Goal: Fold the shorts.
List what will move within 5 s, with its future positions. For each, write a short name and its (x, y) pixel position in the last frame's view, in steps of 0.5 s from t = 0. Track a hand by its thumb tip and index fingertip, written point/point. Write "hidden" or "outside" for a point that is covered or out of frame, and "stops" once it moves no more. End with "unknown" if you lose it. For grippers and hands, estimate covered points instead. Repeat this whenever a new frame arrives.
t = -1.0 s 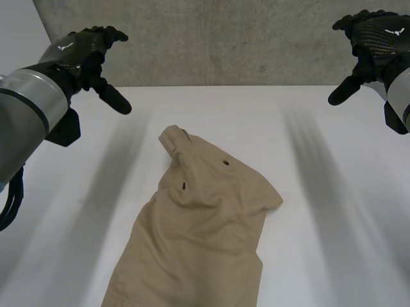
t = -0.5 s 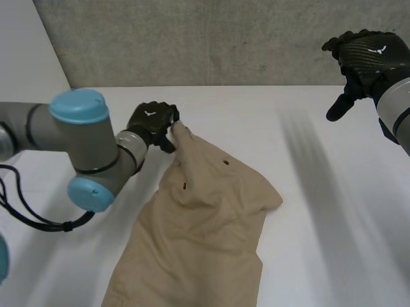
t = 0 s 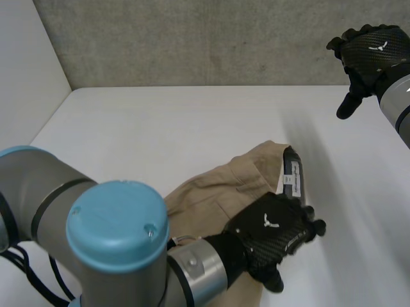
khaki shorts: (209, 232) (200, 227) (196, 228) (202, 220) (209, 194) (208, 164) (221, 189) (217, 186) (225, 54) (221, 142) (217, 158)
left black-gloved robot hand: (278, 289)/(322, 230) (186, 185)/(215, 109) (128, 225)/(131, 168) (147, 252)/(152, 195) (154, 190)/(156, 165) (158, 106)/(164, 86) (165, 162)/(175, 141) (154, 160)/(160, 140) outside (172, 160)/(183, 134) (152, 229)/(165, 183)
right black-gloved robot hand: (340, 116)/(328, 47) (290, 141)/(270, 75) (208, 168)/(193, 153) (232, 148)/(215, 125) (255, 119)/(236, 89) (269, 203)/(247, 180) (287, 157)/(272, 109) (262, 158)/(251, 134) outside (275, 155)/(262, 129) (285, 189)/(279, 168)

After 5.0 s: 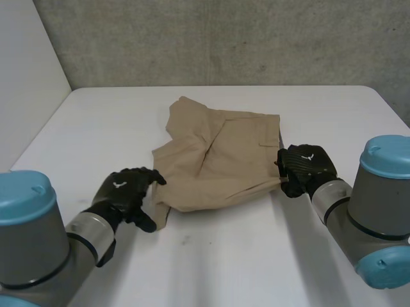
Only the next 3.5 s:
khaki shorts: (217, 158) (215, 160) (216, 159) (220, 163) (228, 154) (226, 53) (218, 163) (215, 209)
left black-gloved robot hand: (152, 229)/(165, 183) (155, 225)/(157, 192) (157, 203)/(156, 187) (113, 171)/(125, 142) (147, 116)/(157, 92) outside (164, 206)/(170, 190) (158, 277)/(166, 262)
right black-gloved robot hand: (285, 189)/(279, 168) (283, 192)/(278, 174) (283, 191)/(278, 174) (322, 139)/(312, 119) (312, 110)/(300, 85) outside (291, 188)/(278, 166) (314, 251)/(297, 230)

